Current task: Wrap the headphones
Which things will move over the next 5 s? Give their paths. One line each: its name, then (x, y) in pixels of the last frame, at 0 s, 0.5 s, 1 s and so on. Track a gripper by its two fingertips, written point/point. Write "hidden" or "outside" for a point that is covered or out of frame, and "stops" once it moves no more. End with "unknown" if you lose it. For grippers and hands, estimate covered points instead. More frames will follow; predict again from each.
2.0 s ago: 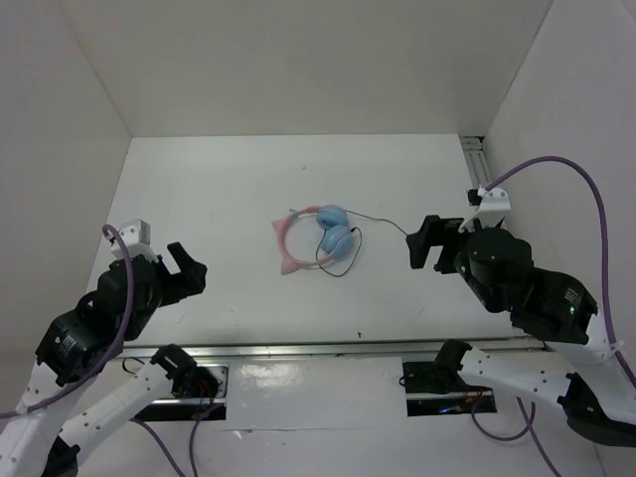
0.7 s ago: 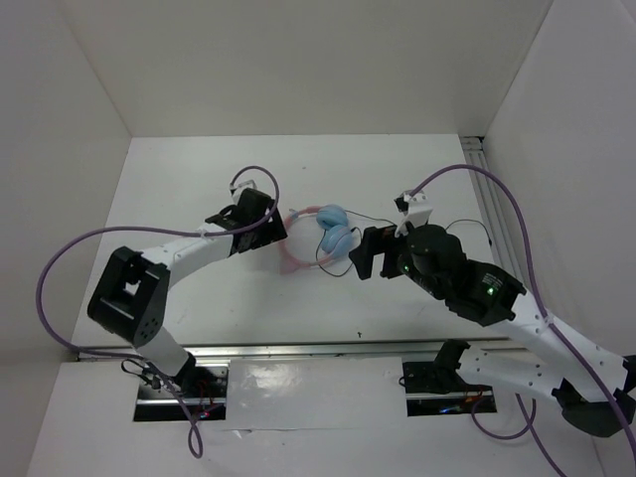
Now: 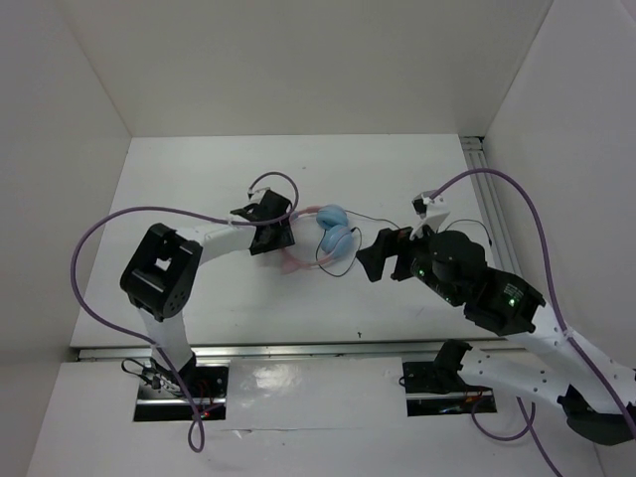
pink and blue cat-ear headphones: (314, 237) (310, 238) (299, 239) (250, 197) (239, 203) (244, 203) (257, 186) (251, 161) (235, 153) (225, 160) (256, 195)
thin black headphone cable: (376, 229) (374, 229) (370, 228) (376, 223) (382, 230) (385, 232) (376, 240) (352, 247) (331, 249) (318, 259) (331, 271)
robot's left gripper: (263, 249)/(286, 243) (273, 247)/(276, 246) (257, 242)/(261, 241) (195, 192)/(200, 190) (185, 207)/(190, 206) (192, 208)/(198, 207) (210, 197)/(215, 195) (203, 183)/(207, 180) (192, 181)/(196, 177) (179, 186)/(183, 182) (210, 198)/(215, 198)
robot's right gripper: (357, 252)/(390, 243) (359, 251)/(392, 243) (338, 265)/(365, 247) (314, 254)/(338, 226) (301, 251)/(322, 229) (303, 233)/(303, 233) (290, 246)/(292, 244) (289, 269)/(293, 264) (292, 283)/(294, 281) (283, 290)/(283, 290) (284, 254)/(284, 254)

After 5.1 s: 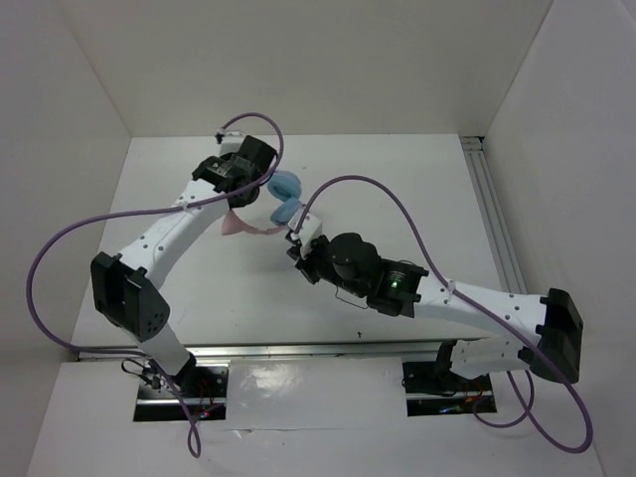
pink and blue cat-ear headphones: (262, 202) (296, 250) (291, 277) (293, 281) (303, 268) (322, 255) (323, 226) (313, 207) (306, 204) (300, 191) (289, 175)
thin black headphone cable: (333, 273) (323, 258) (319, 252) (329, 250) (343, 248) (353, 252) (348, 239) (335, 229) (330, 227) (322, 221) (300, 213)
robot's left gripper: (222, 199)/(226, 199) (263, 215)/(267, 217) (264, 239)/(267, 243) (259, 231)/(263, 235) (268, 228)/(272, 232) (284, 223)/(288, 226) (272, 215)/(276, 215) (265, 199)/(269, 197) (263, 204)/(266, 202) (259, 200)/(261, 197) (247, 188)/(250, 185)
robot's right gripper: (288, 252)/(288, 252) (320, 237)/(320, 237) (336, 221)/(336, 221) (350, 209)/(350, 209) (355, 205)/(355, 205) (344, 215)/(344, 215) (319, 227)/(319, 227) (302, 248)/(302, 248) (306, 247)/(306, 247) (297, 257)/(297, 256) (275, 277)/(276, 276)

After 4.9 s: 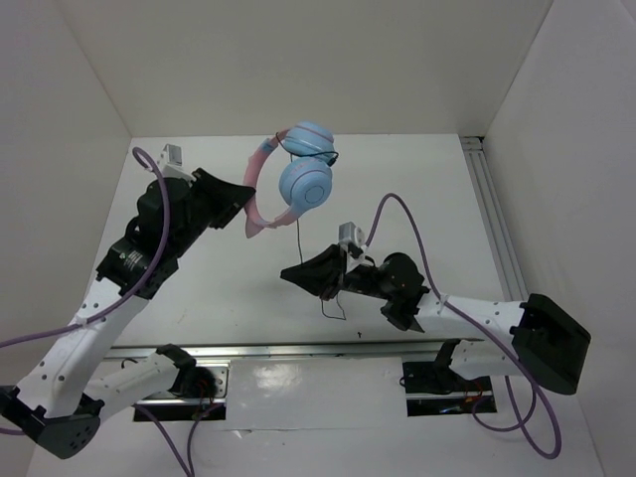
pink and blue cat-ear headphones: (291, 177) (281, 167) (272, 160) (263, 165) (257, 184) (267, 211) (281, 245) (267, 241) (280, 251) (297, 271) (292, 276)
thin black headphone cable: (303, 214) (287, 212) (279, 221) (274, 227) (269, 232) (274, 225) (294, 253) (288, 246) (296, 248) (306, 262) (304, 266)
robot's left gripper: (249, 190)/(251, 188) (239, 183)/(241, 180) (230, 178)/(233, 175) (218, 182)/(221, 179) (211, 194)/(214, 192) (217, 213)/(222, 211) (238, 224)/(243, 225) (211, 217)/(216, 219) (226, 222)/(231, 224) (261, 238)/(264, 242) (243, 232)/(247, 236)
robot's right gripper: (280, 274)/(280, 273) (269, 290)/(269, 287) (266, 303)/(265, 297) (266, 312)/(263, 304) (260, 304)/(260, 304) (262, 246)/(262, 246) (292, 222)/(292, 222) (320, 212)/(320, 212) (333, 201)/(333, 201) (337, 197)/(337, 197) (334, 207)/(334, 207)

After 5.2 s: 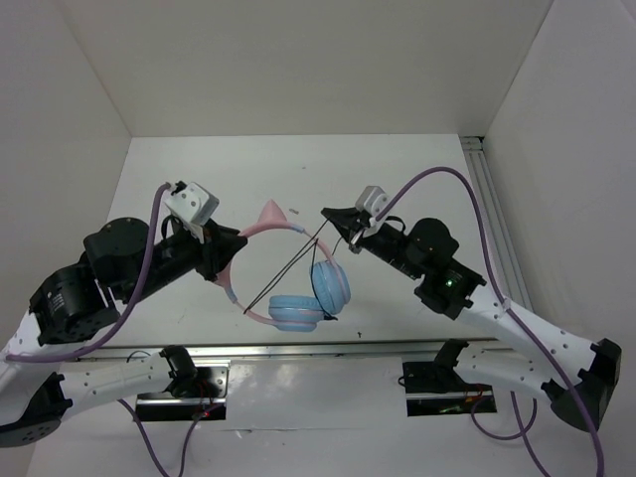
pink and blue cat-ear headphones: (288, 276) (299, 292) (301, 273) (300, 244) (294, 232) (286, 216) (289, 200) (293, 187) (274, 169) (268, 174) (258, 197)
thin black headphone cable: (302, 267) (303, 280) (300, 260) (303, 240) (298, 230) (288, 216) (288, 205) (287, 196) (272, 180) (267, 185) (260, 203)
robot's left gripper: (243, 235)/(247, 239) (262, 244)/(265, 248) (255, 229)/(259, 231) (247, 219)/(251, 219) (242, 214)/(246, 214) (225, 207)/(230, 206) (236, 198)/(240, 196) (236, 189)/(240, 187) (221, 176)/(225, 173) (219, 176)/(223, 174) (205, 203)/(210, 201)
robot's right gripper: (323, 209)/(323, 209) (313, 212)/(314, 210) (308, 231)/(309, 229) (307, 245)/(308, 244) (299, 252)/(299, 252) (289, 263)/(289, 263) (281, 274)/(281, 274) (272, 293)/(272, 292) (269, 305)/(269, 303) (266, 308)/(266, 308) (256, 286)/(256, 286)

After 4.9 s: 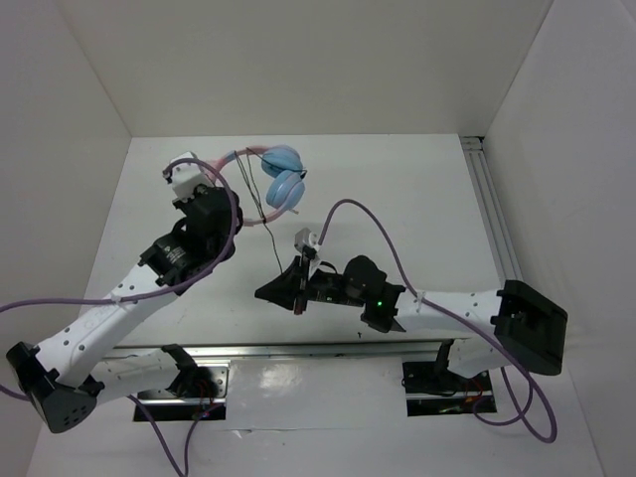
pink and blue cat-ear headphones: (258, 185) (258, 226) (274, 253) (289, 275) (305, 292) (310, 282) (306, 270) (308, 267) (313, 273) (315, 269) (314, 275)
thin black headphone cable: (260, 194) (258, 227) (273, 251) (288, 277) (300, 288) (301, 277) (300, 267) (302, 264) (307, 270) stops
robot's left gripper: (209, 191)/(213, 189) (212, 229)/(217, 228) (229, 238)/(234, 238) (253, 244)/(257, 246) (273, 251)/(277, 254) (275, 241)/(279, 244) (270, 236)/(274, 238) (268, 238)/(272, 240) (275, 244)/(279, 246) (274, 242)/(278, 244) (276, 248)/(280, 251)
robot's right gripper: (255, 293)/(255, 293) (261, 284)/(261, 284) (280, 277)/(280, 277) (288, 272)/(288, 272) (297, 265)/(297, 265) (306, 245)/(306, 245) (308, 239)/(308, 239) (308, 233)/(308, 233) (310, 230)/(310, 230) (319, 223)/(319, 223) (319, 218)/(320, 216)

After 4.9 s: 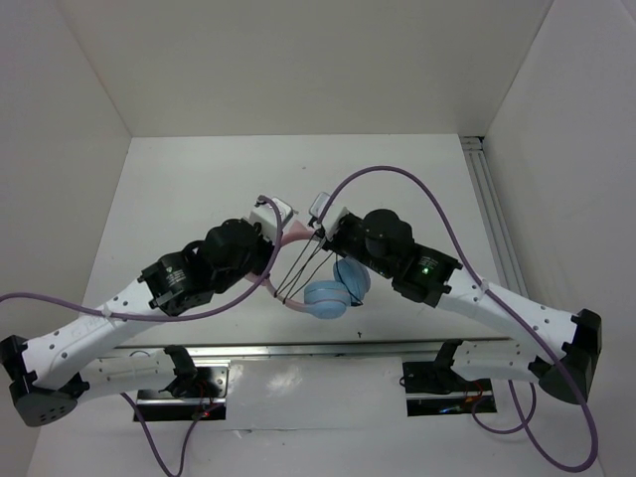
pink and blue cat-ear headphones: (315, 273) (312, 279) (309, 273) (310, 247) (328, 211) (334, 197) (323, 206) (315, 211) (312, 212) stops
thin black headphone cable: (308, 270) (307, 273) (306, 268) (311, 248) (331, 207) (332, 198) (321, 206) (315, 207) (312, 209) stops
robot's left gripper: (276, 245)/(280, 248) (274, 249)/(277, 251) (270, 244)/(274, 247) (273, 230)/(277, 232) (297, 265)/(297, 265) (299, 271)/(299, 271) (278, 261)/(278, 261) (259, 258)/(259, 258) (257, 266)/(257, 266) stops
robot's right gripper: (318, 220)/(320, 218) (319, 222)/(319, 221) (318, 223)/(319, 223) (320, 208)/(320, 208) (363, 161)/(363, 161) (354, 164)/(354, 164) (335, 177)/(335, 177) (312, 187)/(313, 186) (298, 207)/(299, 207) (285, 202)/(288, 199) (282, 207)/(288, 200)

